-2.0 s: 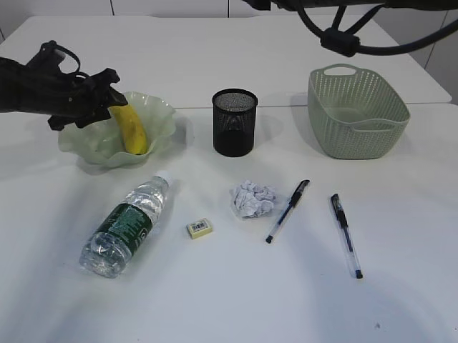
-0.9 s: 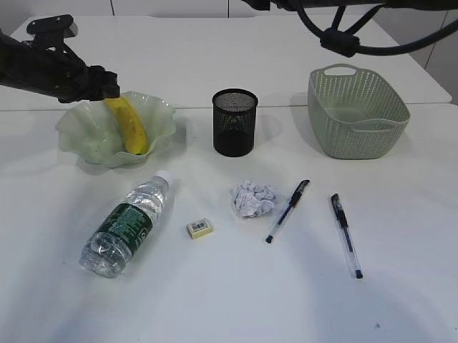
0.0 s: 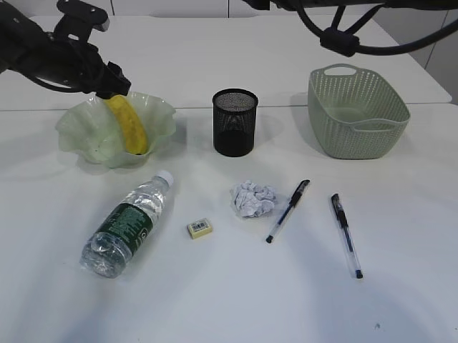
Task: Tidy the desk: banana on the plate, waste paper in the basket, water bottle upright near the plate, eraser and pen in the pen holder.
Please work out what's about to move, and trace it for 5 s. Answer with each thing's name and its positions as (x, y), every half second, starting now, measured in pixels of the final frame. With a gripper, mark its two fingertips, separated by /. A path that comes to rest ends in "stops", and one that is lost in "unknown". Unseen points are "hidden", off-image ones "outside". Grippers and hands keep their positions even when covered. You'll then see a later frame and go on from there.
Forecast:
robot's left gripper: (111, 78)/(128, 85) (112, 78)/(128, 84) (114, 74)/(131, 76) (119, 78)/(136, 79) (106, 47)/(130, 50) (116, 51)/(133, 53) (107, 47)/(121, 46) (84, 13)/(99, 12) (56, 10)/(73, 11) outside/(73, 2) (71, 21)/(88, 25)

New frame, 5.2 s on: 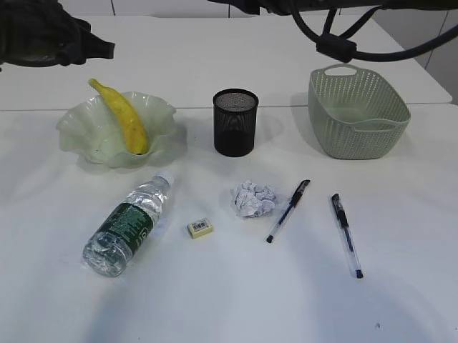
robot's left gripper: (72, 34)/(89, 38) (61, 39)/(79, 42) (78, 66)/(96, 71) (95, 93)/(112, 99) (83, 91)/(101, 97) (133, 93)/(149, 97) (127, 113)/(162, 116) (145, 127)/(178, 128) (143, 140)/(176, 141) (143, 139)/(176, 142) (130, 140)/(163, 142)
robot's right gripper: outside outside outside outside outside outside outside (258, 35)/(272, 35) (323, 61)/(339, 61) (347, 109)/(364, 109) (357, 116)/(374, 115)

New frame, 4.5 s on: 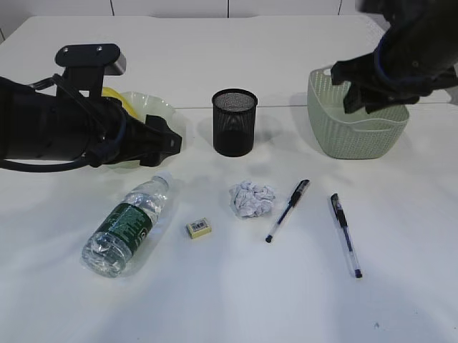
clear water bottle with green label: (127, 225) (127, 225) (127, 225) (127, 225) (127, 225) (135, 230) (137, 229) (135, 229) (134, 228) (137, 229) (133, 228)
robot's left gripper: (143, 139)/(176, 142) (131, 140)/(164, 141) (128, 183)/(160, 188) (129, 188)/(160, 194) (123, 191)/(153, 196) (126, 193)/(152, 198) (102, 172)/(129, 182) (94, 178)/(123, 186) (112, 166)/(140, 174) (117, 179)/(147, 187) (134, 181)/(163, 191)
robot's right gripper: (347, 105)/(364, 105) (357, 116)/(374, 116) (361, 112)/(378, 111) (362, 113)/(379, 113) (362, 114)/(379, 113) (362, 113)/(379, 113) (361, 111)/(378, 110) stops

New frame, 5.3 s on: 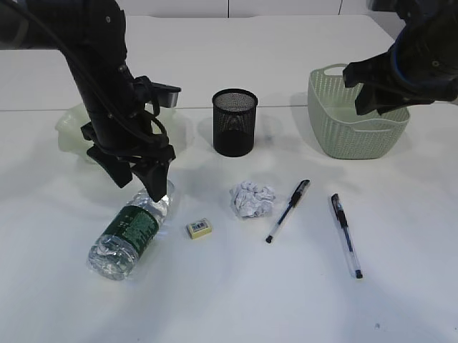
robot's left gripper: (130, 185)/(159, 195) (128, 186)/(157, 197) (127, 187)/(157, 197) (127, 186)/(157, 197) (127, 186)/(156, 197) (126, 187)/(157, 197) (126, 187)/(157, 197) (126, 187)/(157, 197) (126, 187)/(157, 197) (126, 187)/(157, 197) (120, 185)/(151, 196)
robot's right gripper: (360, 110)/(377, 109) (359, 110)/(376, 109) (359, 110)/(376, 109) (359, 110)/(376, 109) (360, 112)/(376, 111) (360, 112)/(376, 112) (360, 113)/(376, 112) (352, 111)/(369, 112) (325, 124)/(340, 124) (284, 158)/(298, 156) (271, 172)/(284, 170)

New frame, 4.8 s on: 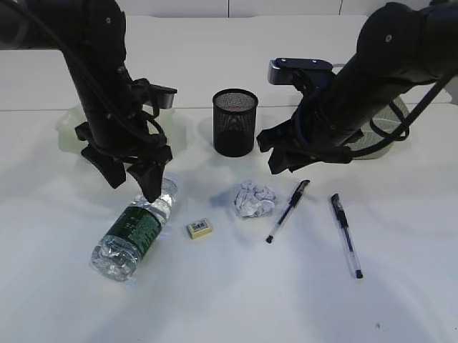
robot's left gripper: (124, 186)/(154, 196) (113, 183)/(144, 194) (100, 179)/(132, 189) (100, 178)/(132, 188) (94, 177)/(126, 186) (94, 177)/(126, 186) (94, 176)/(127, 185) (94, 175)/(127, 184) (104, 179)/(137, 185) (104, 175)/(138, 181) (105, 174)/(138, 179)
robot's right gripper: (273, 170)/(287, 168) (267, 182)/(281, 180) (261, 179)/(274, 176) (255, 175)/(272, 170) (260, 194)/(277, 188) (254, 195)/(271, 189) (253, 200)/(270, 195) (246, 201)/(262, 195) (249, 203)/(264, 196) (249, 207)/(264, 201) (246, 209)/(261, 203)

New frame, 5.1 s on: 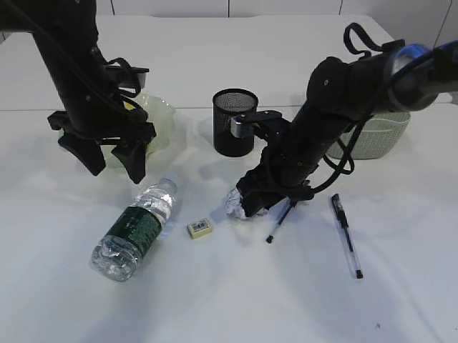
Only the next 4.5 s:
crumpled white paper ball: (245, 202) (245, 202) (242, 201) (238, 189) (232, 172) (227, 136) (232, 93) (251, 57) (285, 44) (327, 46)
robot's left gripper: (105, 173)/(139, 179) (104, 171)/(138, 177) (105, 171)/(139, 177) (108, 172)/(143, 177) (109, 169)/(143, 174) (107, 162)/(142, 166) stops
robot's right gripper: (246, 212)/(261, 205) (248, 216)/(260, 211) (251, 212)/(256, 210) (251, 208)/(252, 208) (241, 179)/(241, 179) (240, 153)/(241, 153) (232, 89)/(232, 89) (253, 57)/(254, 57) (309, 47)/(311, 47) (344, 52)/(345, 52)

